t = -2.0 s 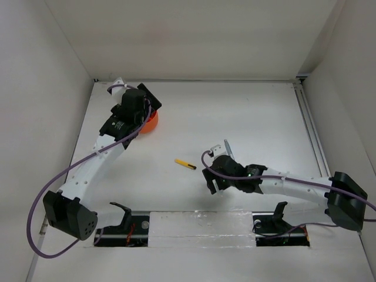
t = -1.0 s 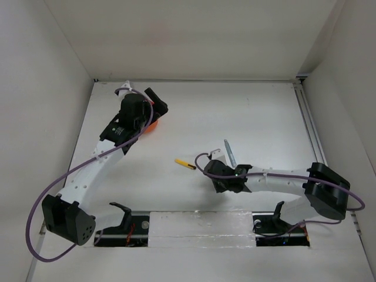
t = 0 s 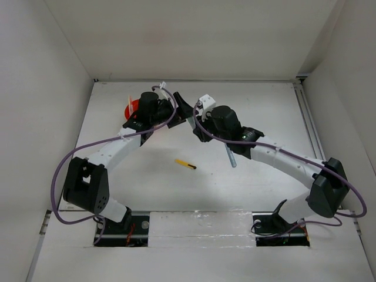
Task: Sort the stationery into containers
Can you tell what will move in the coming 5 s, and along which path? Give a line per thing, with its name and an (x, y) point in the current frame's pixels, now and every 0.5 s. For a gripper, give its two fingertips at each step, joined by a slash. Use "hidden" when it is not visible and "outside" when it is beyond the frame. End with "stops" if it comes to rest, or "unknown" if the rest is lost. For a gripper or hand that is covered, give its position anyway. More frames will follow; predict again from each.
pale green highlighter: (192, 123) (178, 118) (165, 113) hidden hidden hidden hidden hidden hidden hidden hidden
light blue pen: (230, 153) (230, 153) (230, 153) (230, 153) (230, 153) (230, 153) (230, 153) (230, 153) (230, 153) (226, 152) (215, 129)
robot's left gripper: (186, 119)/(198, 112) (186, 112)/(188, 110) (142, 105)/(145, 103) (126, 106)/(129, 104) (127, 107)/(130, 104) (129, 111)/(131, 108) (128, 116)/(138, 105) (132, 102)/(148, 86) (139, 104)/(156, 89) (146, 104)/(164, 92) (180, 108)/(194, 103)
robot's right gripper: (195, 130)/(199, 127) (186, 129)/(202, 118) (202, 133)/(219, 123) (201, 135)/(217, 124) (202, 135)/(218, 124) (201, 136)/(216, 125) (203, 134)/(218, 124) (217, 141)/(234, 134) (224, 161)/(239, 156) (226, 157)/(228, 157) (216, 138)/(219, 137)

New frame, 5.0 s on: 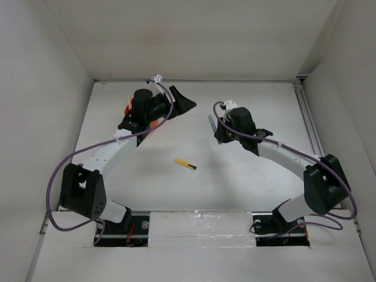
light blue pen: (214, 129) (197, 106) (183, 108) (155, 81) hidden hidden hidden hidden (142, 104) hidden hidden
yellow utility knife: (186, 164) (186, 164) (186, 164) (186, 164) (186, 164) (186, 164) (186, 164) (186, 164) (186, 164) (187, 165) (192, 148)
robot's left gripper: (182, 109)/(195, 103) (190, 108)/(199, 104) (189, 102)/(190, 102) (156, 81)/(157, 81) (131, 82)/(132, 82) (132, 86)/(133, 85) (129, 91)/(137, 88) (128, 86)/(149, 78) (126, 95)/(144, 81) (128, 96)/(146, 82) (162, 100)/(180, 92)
robot's right gripper: (215, 135)/(218, 134) (199, 114)/(201, 112) (183, 120)/(195, 113) (199, 132)/(213, 124) (201, 140)/(213, 130) (200, 141)/(212, 131) (199, 142)/(211, 132) (188, 146)/(196, 134) (182, 168)/(188, 154) (188, 165)/(188, 164) (198, 141)/(199, 140)

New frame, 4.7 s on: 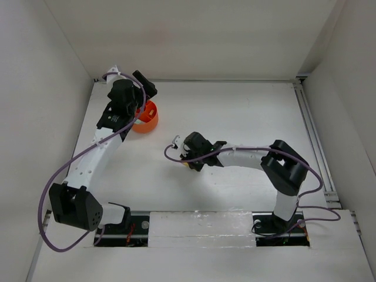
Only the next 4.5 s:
yellow utility knife: (189, 166) (193, 137) (196, 112) (183, 103) (152, 85) hidden hidden hidden (139, 109) (139, 109)
robot's left gripper: (135, 97)/(153, 85) (169, 101)/(187, 94) (185, 105)/(198, 101) (192, 101)/(193, 101) (150, 77)/(151, 77) (133, 87)/(134, 87) (131, 90)/(133, 89) (131, 94)/(136, 92) (120, 85)/(141, 73) (100, 113)/(122, 98)
robot's right gripper: (192, 165)/(192, 164) (199, 127)/(200, 126) (194, 112)/(196, 110) (186, 114)/(195, 105) (196, 130)/(209, 117) (197, 135)/(209, 122) (197, 136)/(209, 123) (197, 136)/(209, 123) (199, 131)/(213, 116) (241, 114)/(267, 100)

